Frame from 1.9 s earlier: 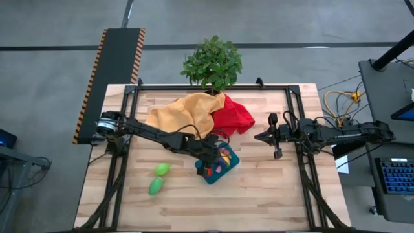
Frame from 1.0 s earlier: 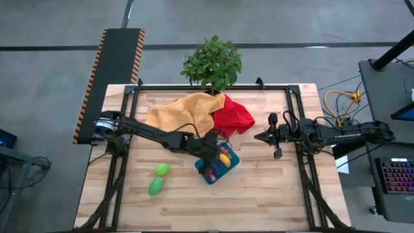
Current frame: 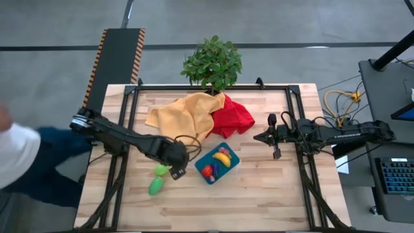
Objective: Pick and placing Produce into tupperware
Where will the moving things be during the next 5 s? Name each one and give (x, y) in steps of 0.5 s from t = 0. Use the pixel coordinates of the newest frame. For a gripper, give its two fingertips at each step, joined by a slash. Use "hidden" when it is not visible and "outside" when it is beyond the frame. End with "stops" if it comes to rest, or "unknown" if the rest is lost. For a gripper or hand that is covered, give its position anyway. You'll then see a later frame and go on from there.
dark green toy mango: (156, 186) hidden hidden hidden hidden hidden hidden hidden (212, 171) (219, 159) (220, 162)
robot's left gripper: (175, 157)/(180, 166) (161, 172)/(168, 180) (154, 184)/(162, 191) (157, 188)/(165, 195) (159, 189)/(167, 196) (159, 191)/(165, 197) (170, 197)/(174, 204) (193, 193)/(194, 201) (210, 165)/(212, 173) (217, 159)/(218, 166) (217, 158)/(218, 167)

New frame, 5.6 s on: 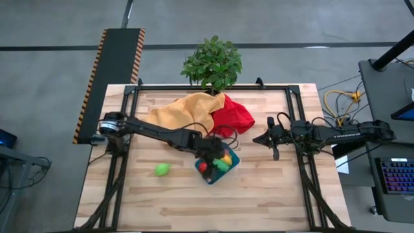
robot's left gripper: (221, 159)/(221, 170) (193, 163)/(194, 174) (173, 160)/(177, 171) (160, 161)/(167, 171) (160, 162)/(167, 174) (161, 163)/(167, 174) (160, 164)/(165, 175) (160, 164)/(164, 176) (160, 166)/(162, 174) (165, 165)/(167, 173) (192, 164)/(194, 173)

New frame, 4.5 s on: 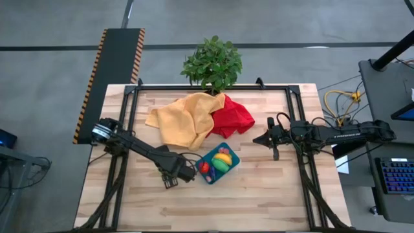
light green toy lime: (163, 169) hidden hidden hidden (215, 160) (212, 162) stops
robot's left gripper: (165, 165)/(167, 173) (192, 164)/(194, 173) (211, 153)/(212, 161) (215, 151)/(217, 159) (218, 153)/(219, 164) (225, 157)/(223, 170) (210, 157)/(206, 173) (199, 151)/(197, 166) (199, 152)/(197, 166) (199, 152)/(197, 166) (195, 146)/(194, 160)
robot's right gripper: (252, 141)/(252, 141) (252, 141)/(252, 141) (252, 141)/(252, 141) (253, 141)/(252, 141) (252, 141)/(252, 141) (253, 141)/(253, 141) (254, 145)/(254, 145) (268, 145)/(268, 145) (264, 143)/(264, 143) (261, 135)/(261, 135) (259, 137)/(259, 137)

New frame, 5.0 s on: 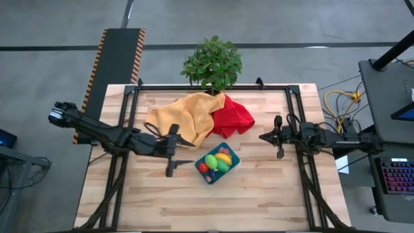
robot's left gripper: (195, 146)/(194, 160) (175, 136)/(175, 147) (170, 125)/(171, 131) (168, 137)/(168, 137) (165, 139)/(165, 139) (163, 138)/(163, 138) (163, 138)/(163, 138) (164, 139)/(164, 139) stops

